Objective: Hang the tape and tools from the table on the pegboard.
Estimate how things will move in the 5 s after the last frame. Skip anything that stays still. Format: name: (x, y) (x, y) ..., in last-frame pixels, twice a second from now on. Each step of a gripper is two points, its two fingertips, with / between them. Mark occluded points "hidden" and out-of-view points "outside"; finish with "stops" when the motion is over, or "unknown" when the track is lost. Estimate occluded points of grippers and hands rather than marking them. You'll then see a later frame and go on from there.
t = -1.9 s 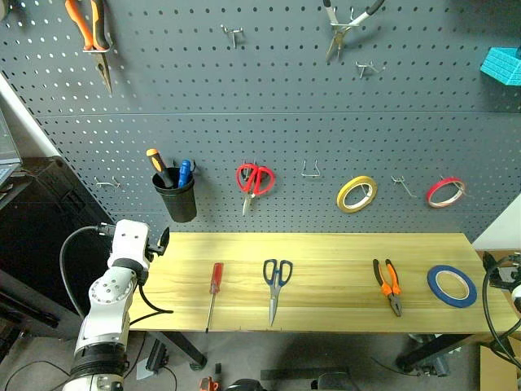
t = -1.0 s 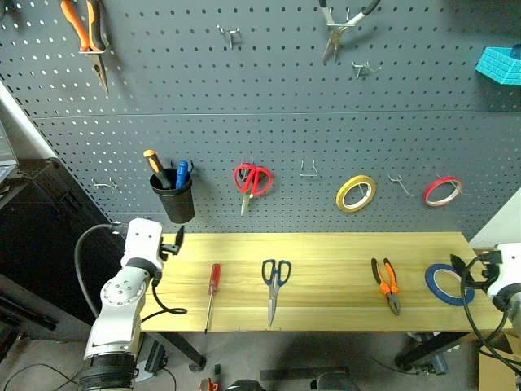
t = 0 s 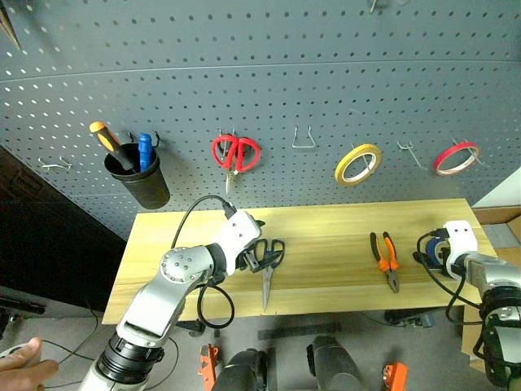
blue tape roll: (448, 257) (444, 255) (441, 253) (422, 207) (418, 156) (406, 155) (403, 158) (393, 158) (387, 157) (381, 155) (380, 155)
orange and black pliers: (386, 261) (387, 260) (388, 259) (383, 256) (383, 256) (384, 256) (382, 255) (377, 252) (376, 248) (349, 226) (293, 139)
blue-handled scissors: (268, 267) (269, 266) (269, 265) (266, 263) (266, 263) (266, 263) (265, 263) (262, 263) (259, 264) (256, 265) (255, 264)
red-handled screwdriver: (202, 279) (202, 278) (202, 277) (197, 277) (197, 277) (198, 277) (197, 277) (194, 278) (192, 279) stops
left gripper: (265, 223)/(283, 252) (268, 221)/(287, 249) (272, 218)/(291, 247) (287, 216)/(304, 250) (290, 207)/(309, 241) (287, 207)/(305, 242) (282, 228)/(292, 265) (280, 236)/(287, 274) (279, 236)/(287, 274) (246, 226)/(263, 257) (205, 194)/(234, 215)
right gripper: (414, 254)/(444, 249) (421, 257)/(440, 254) (428, 260)/(436, 258) (409, 227)/(415, 224) (402, 177)/(409, 173) (367, 192)/(405, 185) (367, 217)/(399, 216) (363, 226)/(390, 230) (367, 242)/(384, 241) (341, 229)/(361, 224) (284, 151)/(306, 146)

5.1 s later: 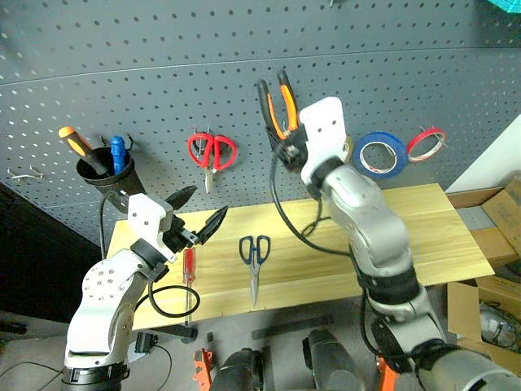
blue tape roll: (380, 155) (374, 154) (371, 154) (369, 154) (374, 155) (384, 158) (388, 159) (388, 159) (394, 160) stops
orange and black pliers: (281, 118) (262, 67) (269, 101) (273, 126) (277, 122) (288, 122) (293, 123) (293, 123) (300, 123) stops
blue-handled scissors: (255, 264) (251, 265) (250, 264) (249, 264) (252, 263) (254, 260) (250, 256) (243, 230) (215, 161) (224, 164) (232, 172)
red-handled screwdriver: (188, 280) (185, 282) (183, 281) (182, 280) (186, 279) (192, 276) (195, 275) stops
left gripper: (196, 187)/(228, 205) (190, 181)/(222, 198) (194, 177)/(227, 195) (199, 185)/(232, 204) (214, 236)/(242, 248) (232, 265)/(253, 272) (243, 265)/(250, 266) (237, 244)/(243, 245) (214, 181)/(222, 184) (223, 182)/(230, 186) (224, 183)/(240, 189)
right gripper: (272, 133)/(293, 128) (252, 85)/(274, 80) (256, 116)/(278, 111) (258, 154)/(288, 141) (266, 219)/(293, 191) (278, 266)/(293, 231) (290, 264)/(306, 231) (297, 245)/(315, 214) (296, 227)/(316, 190) (291, 212)/(313, 171) (287, 202)/(309, 159)

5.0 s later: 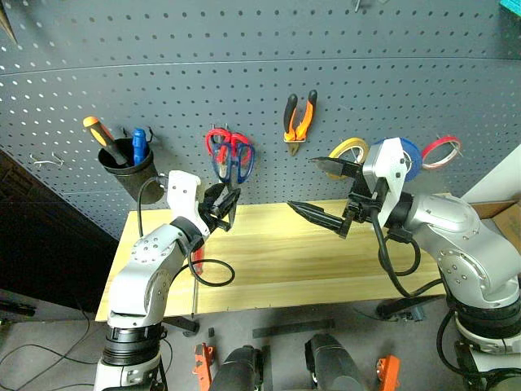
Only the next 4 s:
blue tape roll: (394, 160) (392, 160) (394, 160) (392, 159) (392, 159) (399, 162) (392, 160) (390, 162) (383, 169)
orange and black pliers: (299, 122) (297, 122) (300, 122) (298, 122) (296, 122) (305, 123) (299, 123) (297, 125) (294, 134)
blue-handled scissors: (232, 172) (225, 160) (225, 160) (228, 160) (227, 160) (235, 159) (226, 160) (226, 161) (230, 168)
red-handled screwdriver: (196, 273) (195, 273) (194, 272) (193, 273) (167, 262) (140, 126) (99, 77) (142, 152) (149, 158)
left gripper: (224, 183)/(240, 189) (181, 253)/(211, 257) (174, 266)/(204, 270) (194, 259)/(203, 260) (167, 251)/(177, 252) (133, 115)/(148, 118) (87, 68)/(107, 67) (49, 90)/(113, 85) (170, 167)/(215, 182)
right gripper: (287, 202)/(309, 159) (284, 235)/(309, 209) (265, 251)/(288, 222) (264, 260)/(284, 229) (269, 256)/(283, 216) (269, 236)/(279, 187) (269, 233)/(281, 186) (271, 231)/(284, 184) (295, 231)/(313, 193)

